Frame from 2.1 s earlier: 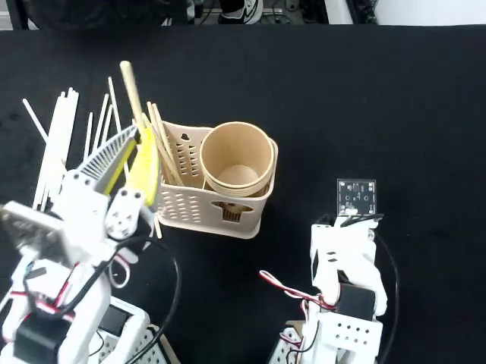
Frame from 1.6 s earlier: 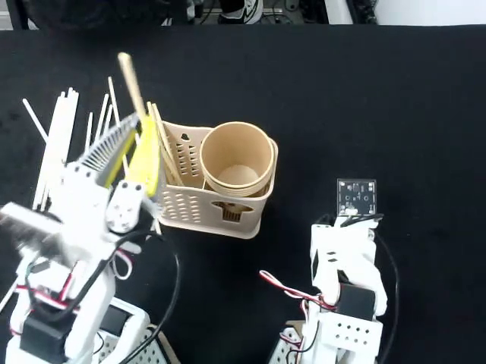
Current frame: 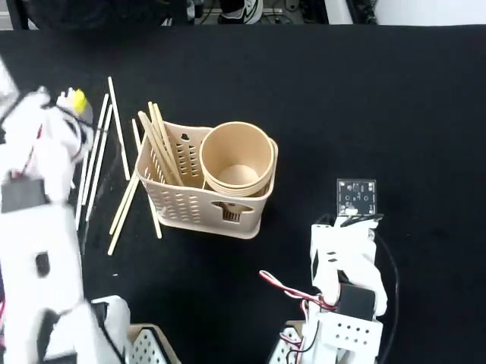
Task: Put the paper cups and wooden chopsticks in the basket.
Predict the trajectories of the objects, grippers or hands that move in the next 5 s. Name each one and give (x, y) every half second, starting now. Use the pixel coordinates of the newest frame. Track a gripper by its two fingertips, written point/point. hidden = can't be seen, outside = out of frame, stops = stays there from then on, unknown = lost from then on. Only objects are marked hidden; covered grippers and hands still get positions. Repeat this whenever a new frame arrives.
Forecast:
wooden chopstick: (84, 171) (84, 171) (84, 171) (81, 173) (71, 174) (67, 175) (81, 176) (87, 177) stops
wooden chopstick: (95, 149) (95, 149) (93, 149) (85, 149) (72, 148) (66, 148) (74, 148) stops
wooden chopstick: (62, 143) (62, 143) (62, 143) (62, 143) (62, 143) (62, 143) (58, 142) (50, 144) (39, 148) stops
wooden chopstick: (52, 147) (52, 147) (52, 147) (52, 147) (52, 147) (52, 147) (48, 147) (39, 147) (25, 148) (22, 141) (21, 111)
wooden chopstick: (47, 153) (47, 153) (47, 153) (47, 153) (47, 153) (46, 153) (42, 152) (34, 153) (23, 154) stops
wooden chopstick: (54, 153) (54, 153) (54, 153) (54, 153) (54, 153) (54, 153) (49, 152) (41, 153) (31, 155) stops
wooden chopstick: (57, 154) (57, 154) (57, 154) (57, 154) (57, 154) (57, 154) (53, 153) (45, 155) (35, 157) (35, 159) (37, 161)
wooden chopstick: (49, 144) (49, 144) (49, 144) (49, 144) (46, 145) (34, 148) (29, 149) (22, 152) (15, 155) (15, 156) (23, 160)
left gripper: (59, 97)/(79, 91) (70, 121)/(94, 115) (76, 146)/(99, 143) (76, 144)/(94, 142) (57, 136)/(76, 133) (33, 140)/(55, 136) (32, 151)/(55, 145) (29, 154)/(47, 148) (24, 152)/(34, 149) (20, 144)/(29, 141) (20, 123)/(30, 121)

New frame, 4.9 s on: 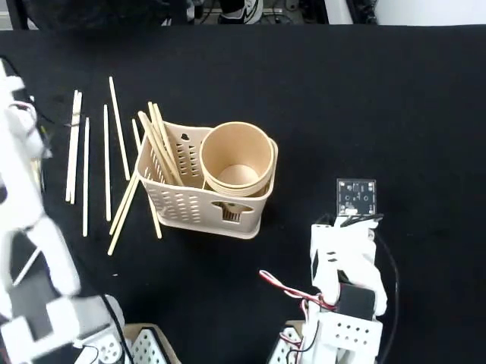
wooden chopstick: (19, 121) (29, 72) (59, 104) (113, 105) (147, 123) (160, 153) stops
wooden chopstick: (21, 155) (21, 155) (21, 155) (21, 155) (21, 155) (21, 155) (21, 155) (21, 155) (21, 155) (17, 163) (17, 168)
wooden chopstick: (33, 158) (33, 158) (33, 158) (33, 158) (33, 158) (33, 158) (33, 158) (33, 158) (29, 158) (22, 163) (21, 165)
wooden chopstick: (37, 161) (38, 162) (38, 162) (38, 162) (38, 162) (38, 162) (38, 162) (38, 162) (33, 160) (26, 164) (28, 171)
wooden chopstick: (18, 158) (41, 168) (41, 168) (41, 168) (41, 168) (41, 168) (41, 168) (41, 168) (53, 161) (58, 154) (59, 153)
left gripper: (17, 127)/(26, 124) (35, 108)/(47, 108) (70, 120)/(84, 116) (124, 131)/(135, 130) (148, 144)/(167, 145) (72, 155)/(103, 152) (0, 164)/(24, 154) (3, 170)/(28, 158) (7, 169)/(31, 154) (9, 170)/(31, 157) (8, 168)/(26, 156)

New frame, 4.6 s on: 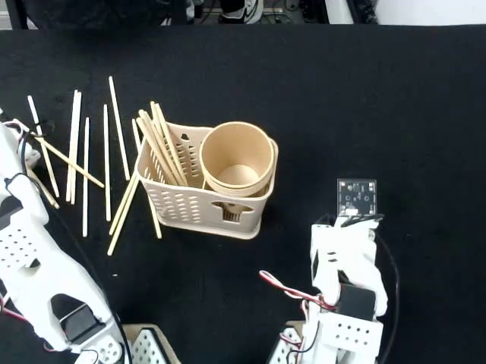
wooden chopstick: (17, 165) (18, 169) (18, 173) (20, 175) (20, 175) (20, 175) (21, 179) (21, 183) (21, 185) (21, 187) (22, 189)
wooden chopstick: (21, 164) (21, 166) (22, 167) (25, 165) (26, 165) (26, 165) (27, 175) (30, 185) (33, 190) stops
wooden chopstick: (24, 165) (29, 172) (33, 177) (38, 173) (39, 173) (40, 173) (38, 182) (35, 187) (31, 184) (27, 182) (26, 180)
left gripper: (9, 170)/(30, 158) (7, 167)/(25, 156) (6, 168)/(21, 159) (6, 171)/(25, 160) (2, 167)/(22, 152) (3, 165)/(24, 150) (6, 170)/(22, 158) (7, 173)/(19, 164) (7, 174)/(18, 166) (6, 174)/(16, 166) (4, 171)/(13, 163)

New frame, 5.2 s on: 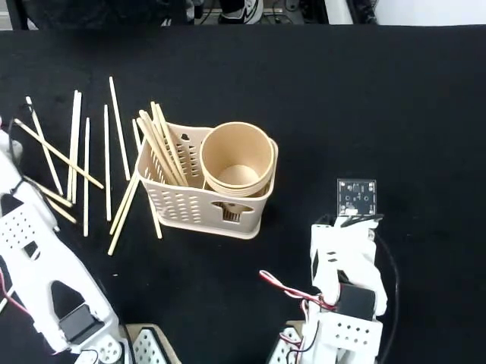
wooden chopstick: (34, 190) (10, 145) (15, 132) (34, 121) (82, 111) (135, 134) (155, 152) stops
wooden chopstick: (26, 179) (35, 130) (23, 163) (17, 187) (17, 187) (17, 187) (17, 187) (17, 187) (14, 184) (10, 178) (6, 175)
wooden chopstick: (59, 153) (59, 153) (55, 158) (52, 161) (52, 161) (52, 161) (52, 161) (52, 161) (52, 161) (51, 160) (49, 157)
left gripper: (3, 170)/(12, 162) (0, 125)/(0, 118) (0, 112)/(5, 106) (6, 91)/(17, 86) (53, 86)/(70, 80) (114, 103)/(137, 101) (56, 124)/(88, 112) (1, 170)/(17, 153) (0, 195)/(4, 180) (0, 192)/(7, 178) (0, 186)/(4, 175)

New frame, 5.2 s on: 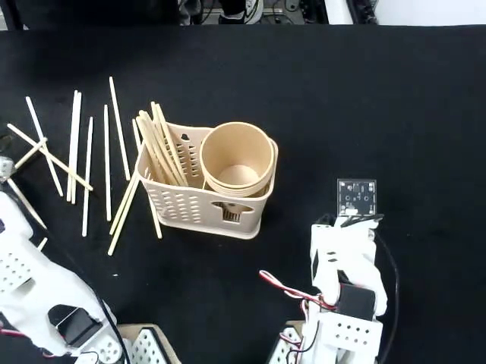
wooden chopstick: (15, 189) (16, 188) (16, 188) (15, 189) (17, 182) (32, 170) (31, 177) (30, 184) (30, 188) stops
wooden chopstick: (7, 174) (0, 157) (0, 155) (0, 152) (5, 142) (31, 130) (66, 126) (101, 121) (134, 142) (153, 177) (153, 177)
wooden chopstick: (50, 157) (40, 168) (36, 170) stops
left gripper: (0, 184)/(5, 174) (0, 174)/(14, 165) (0, 173)/(14, 167) (0, 163)/(9, 163) (4, 148)/(12, 144) (27, 135)/(37, 130) (65, 133)/(75, 130) (103, 132)/(114, 130) (105, 134)/(126, 129) (45, 145)/(75, 133) (3, 166)/(27, 152)

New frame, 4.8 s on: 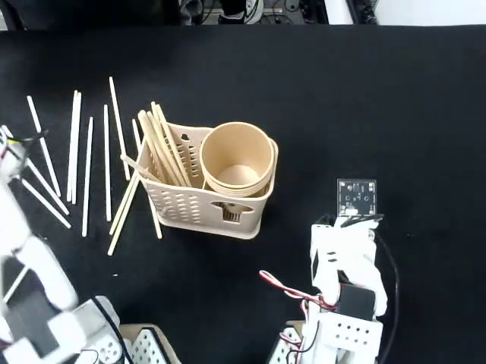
wooden chopstick: (30, 188) (30, 188) (23, 189) (15, 190) (18, 190) (21, 190) (24, 190) (29, 190) (34, 190) stops
wooden chopstick: (36, 170) (36, 170) (35, 179) (34, 190) (34, 189) (35, 189) (34, 188) (31, 184) (28, 180) stops
left gripper: (0, 158)/(21, 144) (8, 179)/(35, 164) (5, 180)/(25, 168) (0, 176)/(9, 167) (1, 177)/(12, 168) (2, 178)/(16, 170) (3, 179)/(19, 170) (4, 178)/(21, 168) (5, 177)/(23, 166) stops

